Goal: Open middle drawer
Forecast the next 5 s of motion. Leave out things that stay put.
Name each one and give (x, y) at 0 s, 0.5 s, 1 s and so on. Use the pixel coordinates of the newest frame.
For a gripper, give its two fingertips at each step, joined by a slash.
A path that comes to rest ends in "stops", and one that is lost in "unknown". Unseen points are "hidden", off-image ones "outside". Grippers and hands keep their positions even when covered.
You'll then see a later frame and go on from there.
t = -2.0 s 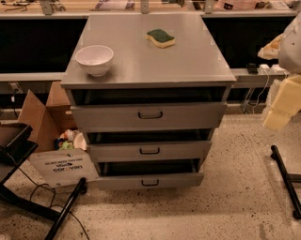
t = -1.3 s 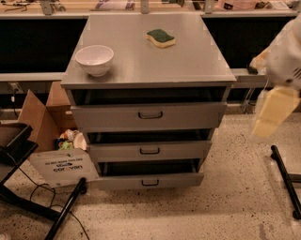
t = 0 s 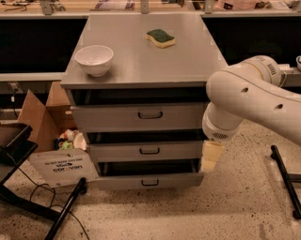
robot gripper: (207, 171)/(202, 163) (202, 171)/(199, 163) (196, 167)/(193, 161) (192, 169)/(190, 162) (188, 171)/(187, 164) (185, 174)/(184, 165) (182, 176)/(182, 166) (195, 175)/(194, 166) (202, 180)/(200, 170) (200, 184)/(198, 173) (192, 183)/(191, 173)

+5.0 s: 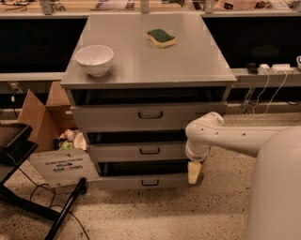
grey drawer with black handle: (150, 140) (150, 140) (150, 140) (150, 143) (150, 148) (150, 148) stops
robot gripper: (192, 183)/(191, 173) (184, 176)/(183, 166) (178, 173)/(178, 162) (183, 168)/(183, 159) (187, 163)/(187, 157) (188, 164)/(187, 158) (188, 164)/(188, 158) (189, 172)/(188, 163) (189, 181)/(189, 169) (195, 189)/(194, 176) (198, 187)/(197, 176)

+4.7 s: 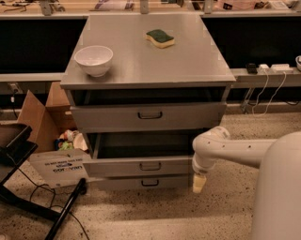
grey drawer with black handle: (150, 149) (150, 151) (150, 155) (150, 159) (150, 161) (150, 162) (150, 164) (151, 167) stops
robot gripper: (197, 192)/(196, 179) (198, 185)/(197, 175) (201, 183)/(200, 175) (203, 183)/(202, 177) (205, 185)/(204, 180) (206, 187)/(206, 181) (208, 188)/(207, 183) (211, 192)/(210, 187) (217, 203)/(216, 195) (222, 213)/(220, 204) (223, 217)/(221, 207)

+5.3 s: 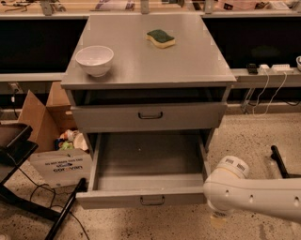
grey drawer with black handle: (151, 167) (151, 167) (151, 167) (151, 167) (151, 167) (151, 168) (151, 168) (151, 171) (151, 173) stops
robot gripper: (217, 227)/(215, 216) (202, 225)/(201, 214) (194, 214)/(192, 204) (190, 210)/(189, 199) (189, 214)/(188, 202) (188, 214)/(188, 202) (188, 214)/(188, 202) (190, 210)/(189, 201) (191, 212)/(190, 204) (192, 214)/(192, 206) (192, 215)/(192, 207)

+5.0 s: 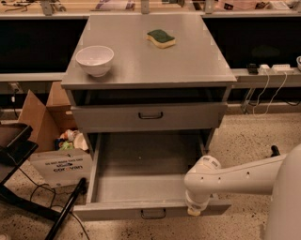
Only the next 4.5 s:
grey drawer with black handle: (151, 174) (151, 176) (151, 177) (151, 178) (151, 180) (151, 183) (151, 188) stops
robot gripper: (192, 215)/(192, 207) (193, 218)/(193, 209) (194, 219)/(193, 211) (194, 221)/(194, 213) (195, 225)/(194, 216) (196, 230)/(196, 221) (199, 238)/(198, 230) stops

